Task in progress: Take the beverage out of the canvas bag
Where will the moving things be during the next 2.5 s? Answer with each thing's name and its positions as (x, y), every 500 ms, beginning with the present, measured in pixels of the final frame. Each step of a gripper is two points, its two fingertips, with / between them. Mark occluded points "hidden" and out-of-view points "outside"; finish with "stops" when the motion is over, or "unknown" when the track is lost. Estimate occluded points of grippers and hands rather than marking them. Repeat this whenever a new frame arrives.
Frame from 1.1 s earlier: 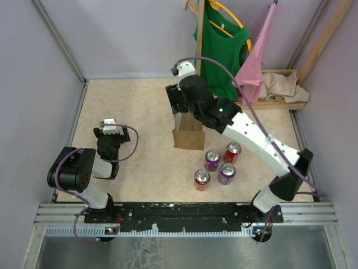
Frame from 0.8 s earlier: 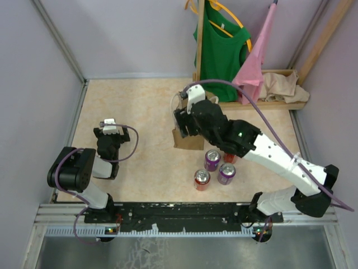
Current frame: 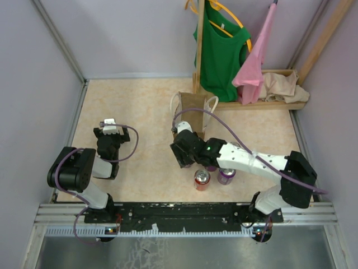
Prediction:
robot's right gripper: (179, 160)/(193, 152) (181, 166)/(195, 159) (178, 167)/(197, 157) (175, 143)/(197, 134) (242, 109)/(266, 116) (263, 116)/(283, 128)

